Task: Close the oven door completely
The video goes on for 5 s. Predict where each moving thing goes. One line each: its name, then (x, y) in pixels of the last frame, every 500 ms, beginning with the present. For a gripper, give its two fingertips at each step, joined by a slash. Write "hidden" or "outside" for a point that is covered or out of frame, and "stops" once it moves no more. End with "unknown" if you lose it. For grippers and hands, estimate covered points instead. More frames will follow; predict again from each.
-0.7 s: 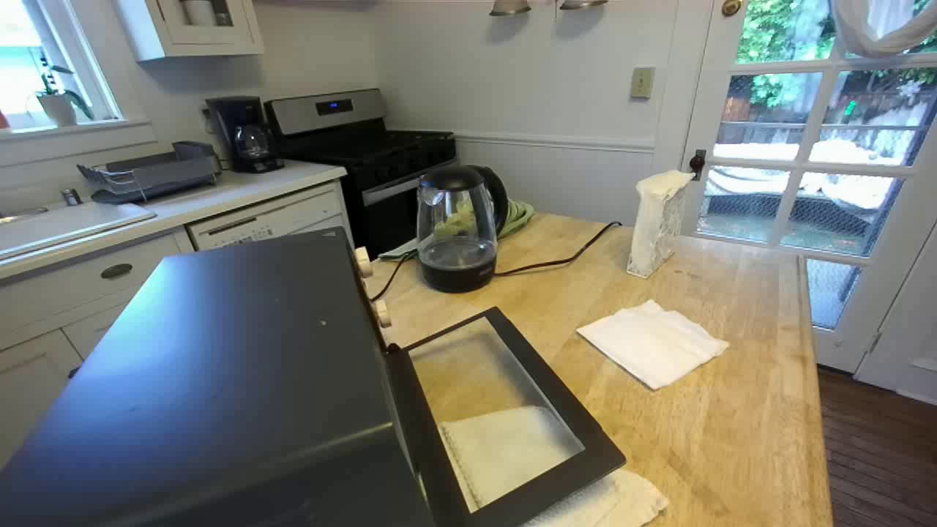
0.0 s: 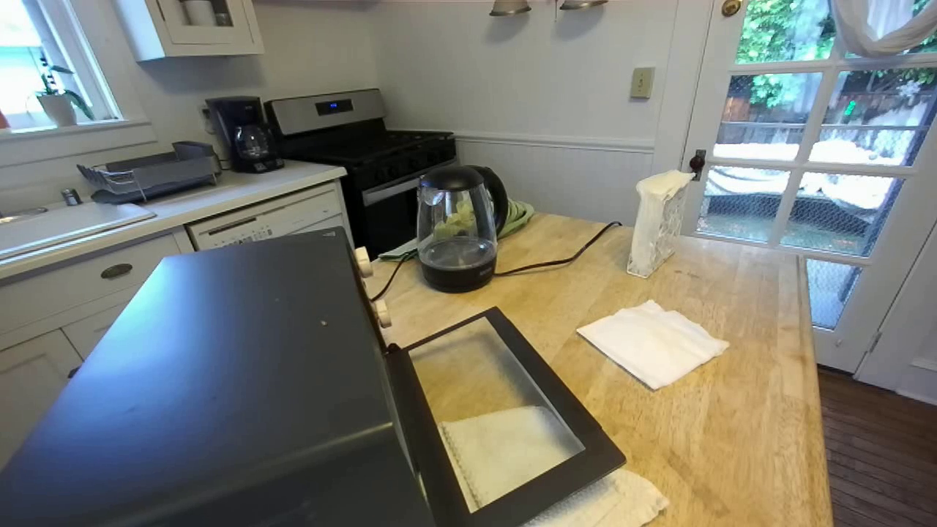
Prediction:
gripper: outside outside (804, 264)/(791, 267) (685, 267)/(669, 258) (657, 263)/(637, 252) (647, 265)/(629, 257) (595, 295)/(575, 290) (552, 317)/(542, 316) (524, 321)/(523, 321) (508, 324)/(508, 324) (501, 318)/(501, 318)

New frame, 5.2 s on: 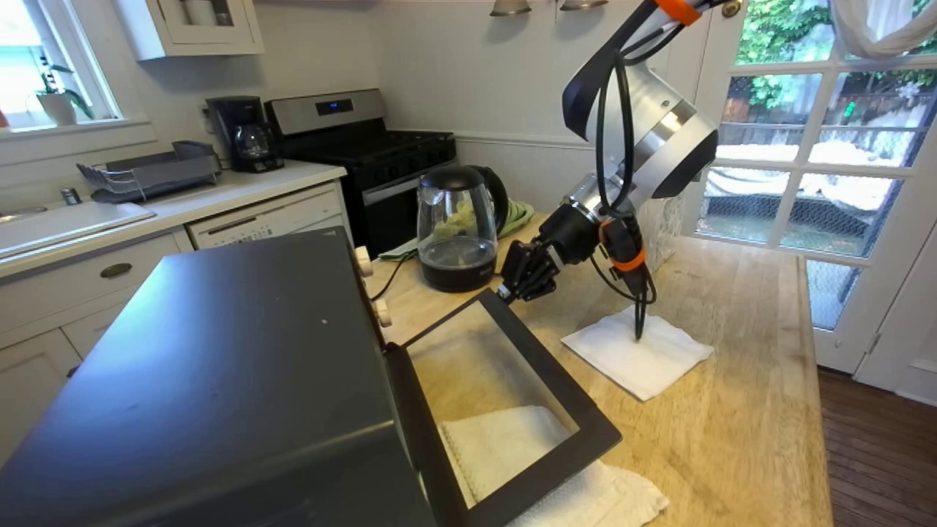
glass oven door with white handle: (490, 401) (486, 389) (477, 384) (468, 380) (458, 376) (438, 373) (417, 369) (398, 366) stops
gripper: (494, 314)/(493, 314) (479, 297)/(479, 297) (466, 279)/(466, 279) (459, 275)/(459, 275) (450, 268)/(450, 268) (439, 264)/(439, 265) (423, 248)/(423, 248) (423, 233)/(423, 233) (456, 215)/(454, 213) (547, 169)/(538, 167) (667, 129)/(656, 142)

